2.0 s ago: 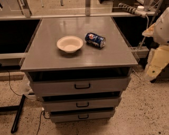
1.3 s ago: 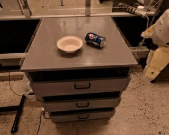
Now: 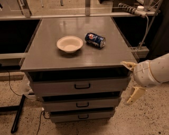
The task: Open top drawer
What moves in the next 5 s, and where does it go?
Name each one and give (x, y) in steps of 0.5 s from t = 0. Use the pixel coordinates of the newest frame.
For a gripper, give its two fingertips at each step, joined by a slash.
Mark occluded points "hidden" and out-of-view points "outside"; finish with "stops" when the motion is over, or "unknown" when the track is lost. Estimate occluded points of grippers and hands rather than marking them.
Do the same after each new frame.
robot gripper with tan fingers: (121, 63)/(126, 104) (121, 64)/(125, 104) (119, 67)/(122, 105) (115, 68)/(118, 105) (111, 69)/(114, 104) (111, 70)/(113, 103) (110, 70)/(112, 103) (110, 70)/(112, 101) (110, 70)/(111, 100) (110, 71)/(110, 98) (108, 73)/(107, 91)

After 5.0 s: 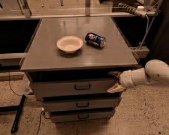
grey top drawer with black handle: (81, 82) (81, 86) (81, 91) stops
robot gripper with tan fingers: (108, 73)/(107, 91) (111, 82)/(110, 91) (113, 90)/(113, 96) (113, 89)/(113, 94) (114, 83)/(115, 104) (114, 79)/(116, 112) (112, 82)/(113, 108) (114, 88)/(115, 100) (122, 99)/(123, 101) (121, 97)/(121, 100) (113, 92)/(113, 95)

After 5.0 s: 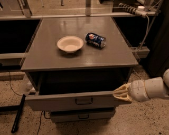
robot gripper with tan fingers: (113, 92)/(113, 95) (113, 83)/(115, 107) (115, 76)/(120, 115) (111, 79)/(116, 116) (110, 80)/(115, 116) (108, 85)/(110, 108) (107, 91)/(108, 99) (114, 99)/(116, 105) (121, 107)/(123, 112) (117, 100)/(121, 115) (115, 95)/(120, 117)

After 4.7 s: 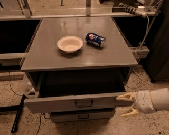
grey top drawer with black handle: (81, 91) (81, 91) (81, 91) (81, 91) (81, 92) (82, 94) (82, 97) (82, 100) stops
robot gripper with tan fingers: (116, 98)/(121, 115) (115, 93)/(119, 117) (113, 87)/(118, 119) (112, 83)/(116, 119) (110, 87)/(112, 114) (109, 94)/(110, 109) (113, 100)/(114, 112) (116, 105)/(117, 116) (116, 105)/(117, 116) (118, 101)/(118, 118) (119, 95)/(122, 131)

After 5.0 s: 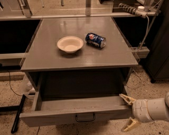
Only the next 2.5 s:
grey top drawer with black handle: (82, 99) (82, 100) (83, 103) (83, 105) stops
robot gripper with tan fingers: (119, 95)/(122, 131) (120, 100)/(120, 126) (120, 108)/(121, 126) (120, 114)/(123, 128) stops

